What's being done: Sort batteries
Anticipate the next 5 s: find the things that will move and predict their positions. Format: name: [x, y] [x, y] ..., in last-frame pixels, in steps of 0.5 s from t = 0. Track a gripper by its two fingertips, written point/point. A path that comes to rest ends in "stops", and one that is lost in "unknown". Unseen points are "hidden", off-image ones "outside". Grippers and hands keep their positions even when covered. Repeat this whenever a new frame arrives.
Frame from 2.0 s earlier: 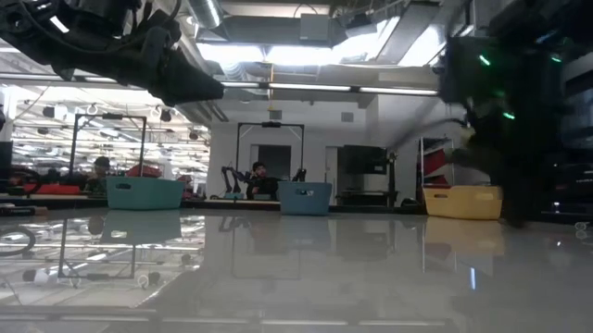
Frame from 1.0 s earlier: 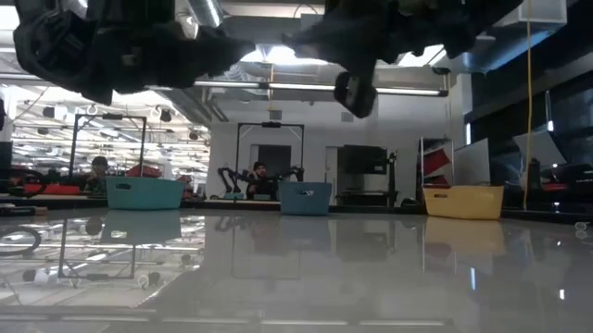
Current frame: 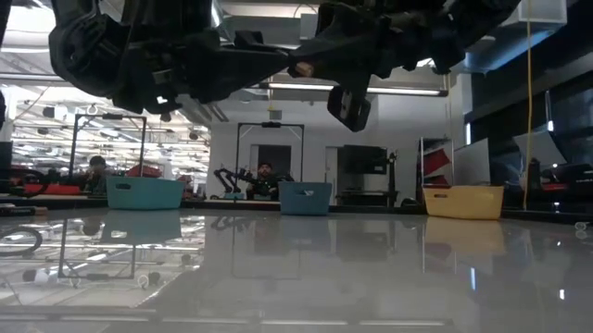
black and copper battery: [297, 67] [298, 69] [299, 74] [289, 98] [233, 124] [178, 150] hidden hidden hidden hidden hidden
robot's left gripper: [295, 59]/[280, 64] [293, 61]/[282, 65] [287, 66]/[285, 66] [287, 89]/[285, 90] [224, 118]/[224, 119] [163, 145]/[165, 146] [149, 162]/[156, 164] [187, 142]/[196, 143] [246, 90]/[244, 87] [245, 99]/[242, 98] [244, 101]/[241, 100]
robot's right gripper: [297, 59]/[297, 64] [297, 63]/[297, 67] [295, 67]/[295, 72] [291, 61]/[290, 93] [288, 91]/[290, 114] [293, 115]/[297, 130] [306, 134]/[309, 147] [318, 147]/[321, 159] [443, 166]/[453, 177] [571, 192]/outside [547, 209]/[580, 205]

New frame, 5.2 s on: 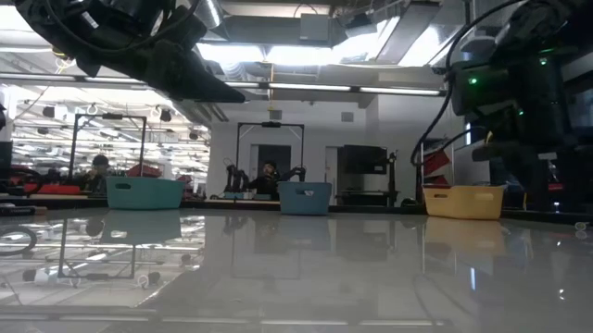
silver-grey battery: [581, 226] [581, 226] [581, 226] [581, 226] [581, 226] [581, 226] [580, 226] [571, 226] [561, 224] [556, 223] [553, 222]
robot's left gripper: [244, 101]/[241, 100] [245, 102]/[243, 102] [233, 99]/[236, 96] [224, 110]/[227, 102] [220, 111]/[222, 104] [221, 109]/[223, 101] [221, 110]/[223, 101] [221, 111]/[223, 101] [221, 111]/[223, 101] [223, 109]/[224, 100] [227, 107]/[228, 97]
robot's right gripper: [541, 210]/[573, 207] [531, 206]/[561, 204] [487, 183]/[514, 183] [493, 184]/[525, 185] [510, 186]/[547, 186] [541, 217]/[582, 214] [547, 221]/[591, 219] [548, 234]/[587, 235] [533, 227]/[553, 229] [464, 165]/[473, 166] [538, 197]/[539, 197]

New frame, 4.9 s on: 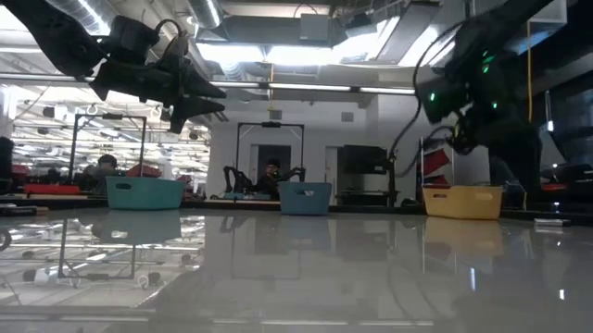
silver-grey battery: [552, 222] [557, 222] [562, 223] [502, 197] [443, 159] hidden hidden hidden hidden hidden hidden
robot's right gripper: [530, 190]/[532, 190] [549, 217]/[544, 215] [553, 231]/[550, 230] [464, 166]/[464, 167] [433, 156]/[434, 156] [443, 191]/[446, 190] [443, 171]/[446, 171] [460, 135]/[462, 137] [573, 182]/[556, 182] outside/[574, 205] outside

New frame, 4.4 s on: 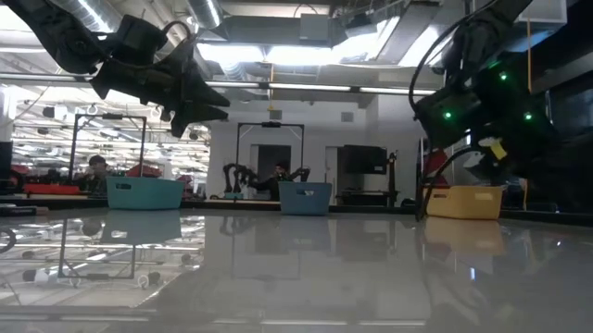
silver-grey battery: hidden hidden hidden hidden hidden hidden hidden hidden [574, 225] [560, 224] [552, 224]
robot's right gripper: [591, 210]/[566, 205] outside outside outside outside outside outside outside outside/[567, 221] outside/[563, 224] [569, 233]/[550, 229]

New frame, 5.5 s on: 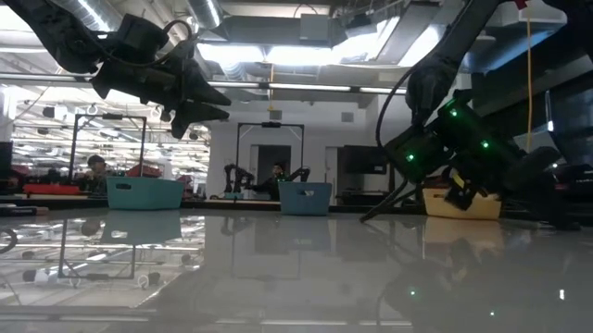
silver-grey battery: [551, 224] [507, 200] [445, 160] hidden hidden hidden hidden hidden hidden hidden hidden
robot's right gripper: [564, 232]/[562, 232] [500, 184]/[500, 185] [436, 154]/[437, 154] [435, 185]/[439, 185] [443, 182]/[452, 182] [464, 137]/[467, 141] outside/[585, 181] outside outside outside [575, 219]/[568, 219]

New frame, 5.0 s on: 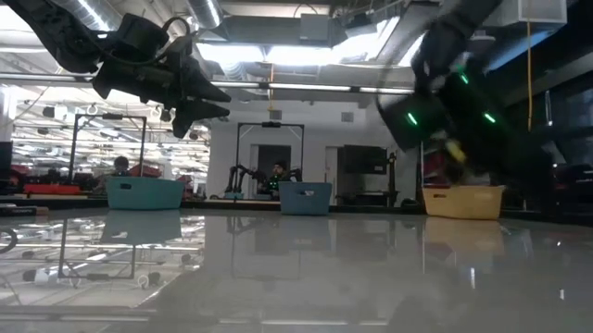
dark battery: hidden hidden hidden hidden hidden hidden hidden [576, 203] [334, 129] [300, 151] hidden
robot's right gripper: [560, 215]/[555, 215] outside/[580, 196] outside outside outside outside outside [570, 200]/[533, 195] [337, 133]/[335, 129] [296, 149]/[305, 152] [296, 159]/[308, 164]

